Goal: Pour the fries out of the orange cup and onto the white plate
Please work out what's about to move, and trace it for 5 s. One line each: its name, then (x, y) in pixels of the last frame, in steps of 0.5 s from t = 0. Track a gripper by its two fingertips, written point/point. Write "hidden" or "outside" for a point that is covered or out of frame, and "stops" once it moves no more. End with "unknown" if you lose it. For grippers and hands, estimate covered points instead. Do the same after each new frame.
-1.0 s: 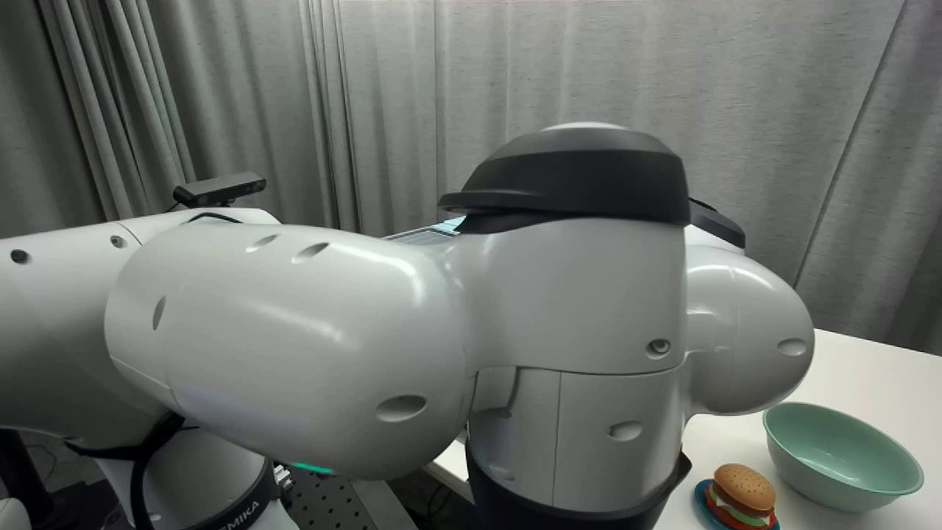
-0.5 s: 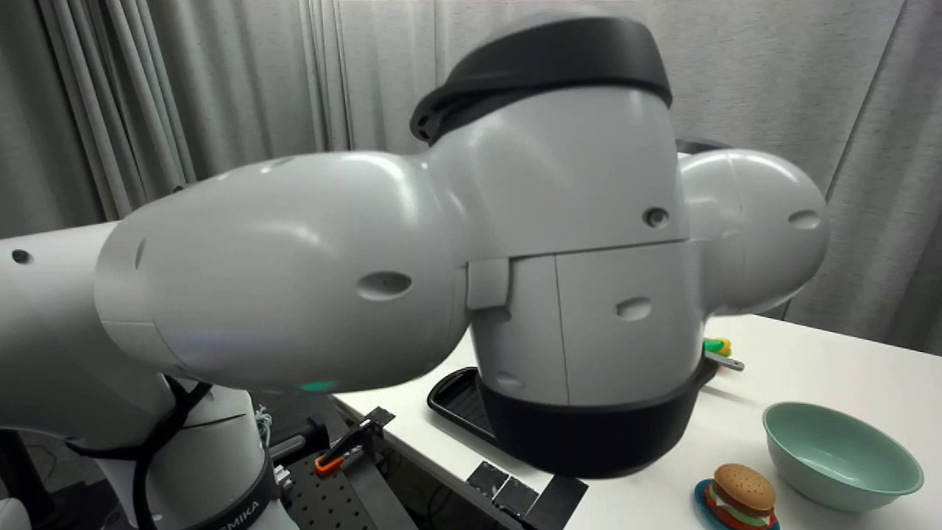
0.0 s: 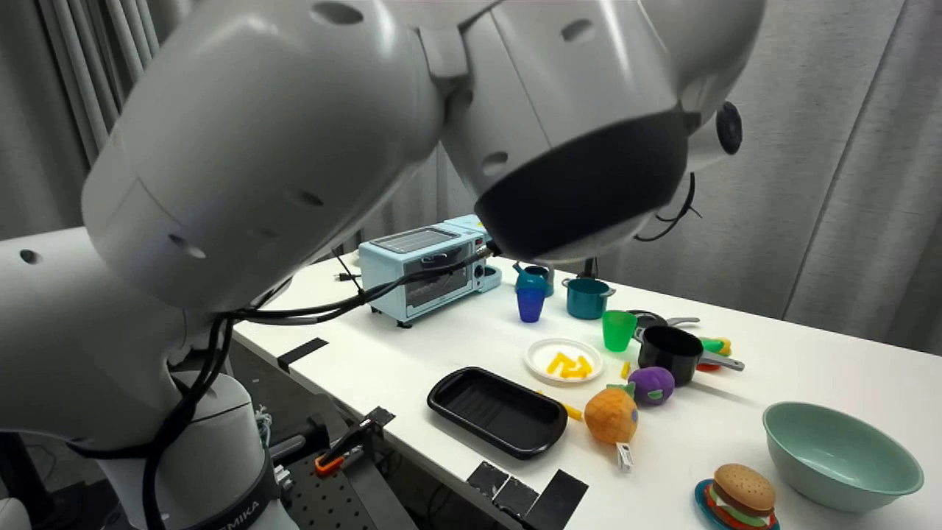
orange cup: hidden (541, 198) (512, 237) (508, 272) (512, 293) (516, 314) (518, 326) stops
gripper: (566, 188)/(565, 187) (531, 186)/(530, 185) (496, 233)/(494, 233) (494, 265)/(493, 265) (499, 288)/(498, 287) (506, 306)/(504, 306) (508, 317)/(507, 316) (520, 321)/(503, 313) (530, 293)/(499, 280) (531, 273)/(498, 261) (531, 276)/(498, 263)

